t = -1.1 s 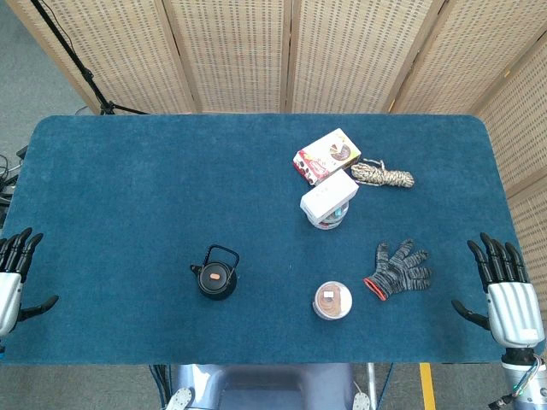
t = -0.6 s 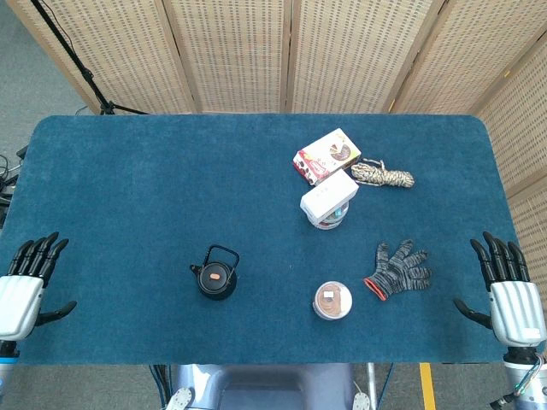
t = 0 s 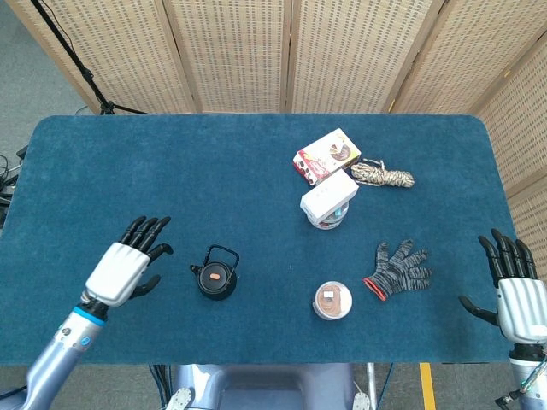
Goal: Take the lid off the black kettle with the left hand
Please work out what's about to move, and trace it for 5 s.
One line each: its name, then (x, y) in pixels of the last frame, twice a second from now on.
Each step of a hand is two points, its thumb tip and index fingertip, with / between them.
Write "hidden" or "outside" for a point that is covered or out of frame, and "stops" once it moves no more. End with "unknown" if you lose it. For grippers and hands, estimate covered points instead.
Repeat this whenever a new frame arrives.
black kettle lid with brown knob: (215, 277) (215, 277) (215, 277) (215, 277) (215, 277) (214, 277) (213, 276) (206, 270) (182, 256) (165, 252) (169, 257)
left robot hand: (159, 277)/(171, 252) (199, 277)/(208, 255) (203, 281)/(211, 262) (207, 282)/(214, 266) (211, 281)/(217, 270) (212, 281)/(217, 272) (210, 280)/(215, 272) (203, 274)/(208, 266) (180, 260)/(185, 252) (163, 256)/(168, 247) (162, 264)/(167, 230)

